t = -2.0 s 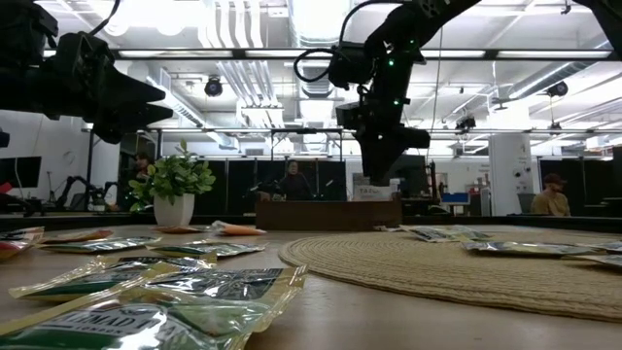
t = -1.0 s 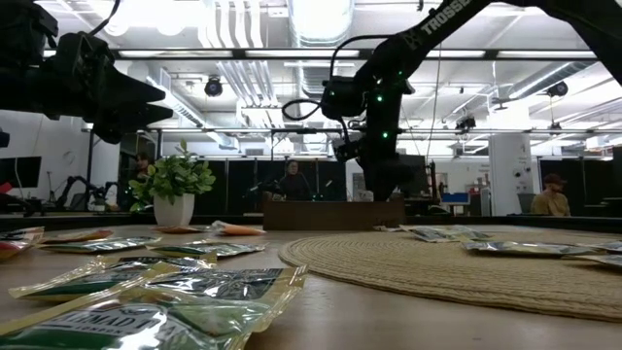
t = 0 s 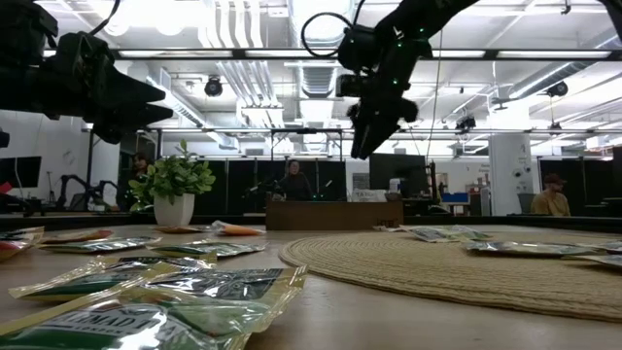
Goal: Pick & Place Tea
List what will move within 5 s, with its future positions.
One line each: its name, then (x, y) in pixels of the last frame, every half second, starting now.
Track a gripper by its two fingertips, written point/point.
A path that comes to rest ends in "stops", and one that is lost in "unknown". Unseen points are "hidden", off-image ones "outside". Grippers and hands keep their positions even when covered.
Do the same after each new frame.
white and orange tea packet: (393, 228) (393, 228) (393, 228) (393, 228) (396, 227) (397, 220) (386, 190) (376, 181) (373, 182) (369, 183) (371, 193)
robot's right gripper: (363, 159)/(355, 158) (373, 171)/(351, 167) (392, 203)/(366, 202) (398, 228)/(372, 228) (390, 234)/(384, 234) (385, 216)/(385, 216) (370, 174)/(370, 174) (366, 166)/(366, 166) (369, 167)/(369, 167) (364, 168)/(364, 168) (363, 180)/(363, 180)

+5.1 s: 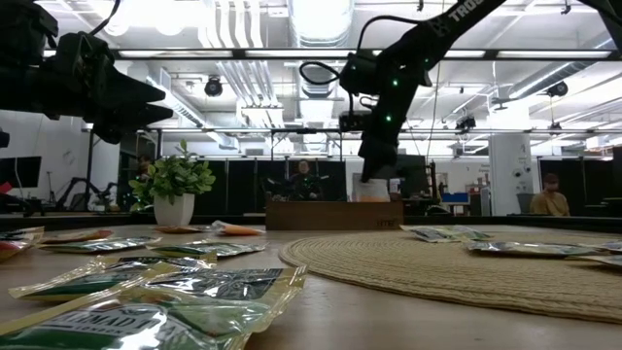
robot's right gripper: (365, 181)/(365, 181) (361, 180)/(361, 180) (361, 187)/(361, 187) (367, 191)/(368, 186) (370, 190)/(370, 180) (375, 208)/(373, 197) (372, 195)/(370, 184) (362, 160)/(366, 156) (336, 130)/(349, 136) (320, 115)/(332, 126) (309, 101)/(314, 109)

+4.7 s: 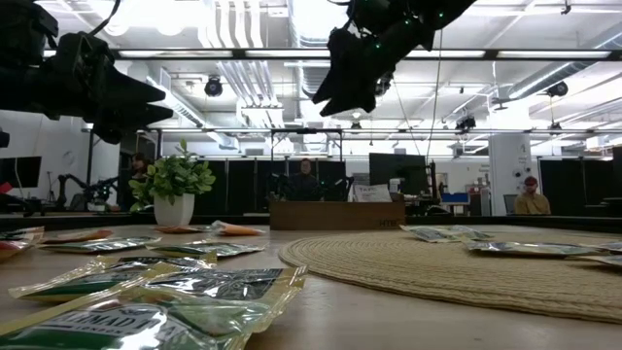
robot's left gripper: (169, 120)/(164, 105) (169, 120)/(164, 105) (169, 120)/(164, 105) (169, 120)/(164, 105) (169, 115)/(166, 85) (170, 118)/(173, 86) (166, 124)/(169, 96) (168, 114)/(168, 87) (161, 38)/(156, 6) (172, 10)/outside (193, 11)/outside
robot's right gripper: (313, 104)/(320, 115) (300, 99)/(306, 108) (284, 91)/(289, 100) (316, 66)/(318, 74) (347, 44)/(347, 44) (363, 41)/(363, 41) (372, 46)/(372, 46) stops

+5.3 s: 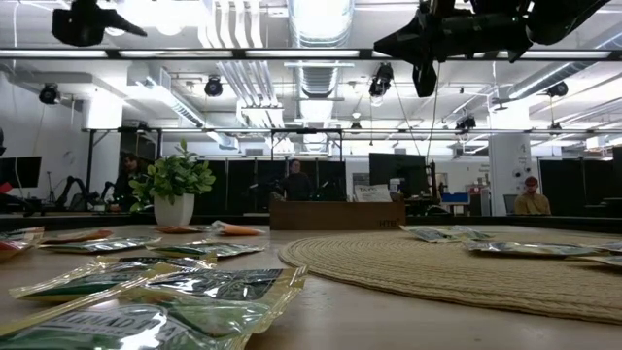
white and orange tea packet: (236, 228) (236, 228) (236, 228) (236, 228) (236, 225) (238, 207) (239, 150) (259, 98) (286, 74) (295, 70) (294, 68)
robot's left gripper: (159, 46)/(172, 18) (167, 135)/(189, 120) (198, 171)/(219, 159) (211, 206)/(233, 195) (218, 226)/(237, 217) (225, 217)/(226, 216) (231, 141)/(231, 141) (256, 81)/(256, 81) (281, 63)/(281, 63) (289, 58)/(289, 58) (289, 58)/(289, 58)
robot's right gripper: (371, 49)/(371, 49) (371, 46)/(371, 46) (370, 41)/(370, 41) (370, 41)/(370, 41) (370, 41)/(370, 41) (370, 41)/(370, 41) (368, 33)/(368, 33) (359, 30)/(361, 42) (320, 29)/(329, 58) (296, 36)/(302, 61) (299, 52)/(299, 52)

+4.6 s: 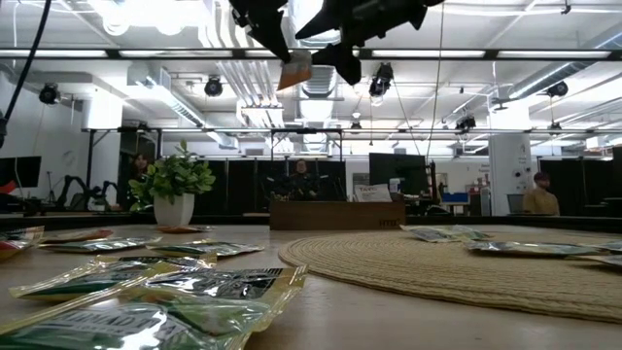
white and orange tea packet: (295, 70) (294, 68) (302, 69) (333, 86) (357, 110) (375, 154) (376, 181) (377, 188) (379, 196) (381, 200) (383, 200)
robot's left gripper: (289, 58)/(289, 58) (289, 58)/(289, 58) (285, 54)/(290, 51) (263, 10)/(268, 1) outside outside outside outside stops
robot's right gripper: (296, 39)/(301, 62) (299, 52)/(299, 52) (304, 57)/(304, 57) (336, 71)/(336, 71) (360, 97)/(360, 97) (374, 138)/(374, 138) (375, 165)/(375, 165) (375, 183)/(375, 183) (374, 188)/(374, 188) (381, 195)/(381, 195) (383, 191)/(380, 192)

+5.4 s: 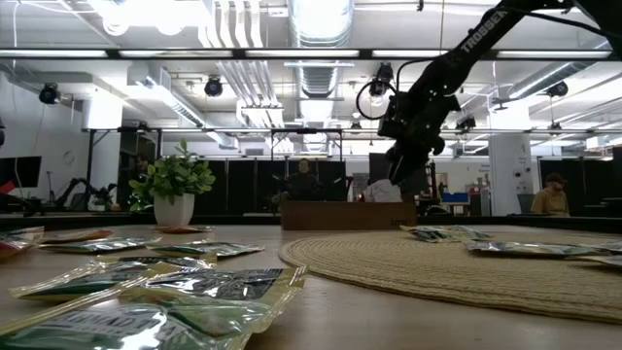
robot's left gripper: outside (251, 8)/outside (237, 23)/(247, 12) (248, 2)/outside (212, 9)/outside (206, 36)/(205, 14) (178, 62)/(177, 42) (165, 80)/(162, 60) (165, 92)/(163, 72) (165, 90)/(163, 69) (165, 87)/(163, 66)
robot's right gripper: (393, 184)/(387, 187) (396, 153)/(392, 160) (393, 113)/(398, 126) (388, 78)/(385, 99) (373, 61)/(367, 83) (370, 68)/(361, 88) (392, 115)/(378, 137) (402, 145)/(383, 167) (399, 179)/(386, 201) (306, 160)/(313, 170) (272, 167)/(284, 179)

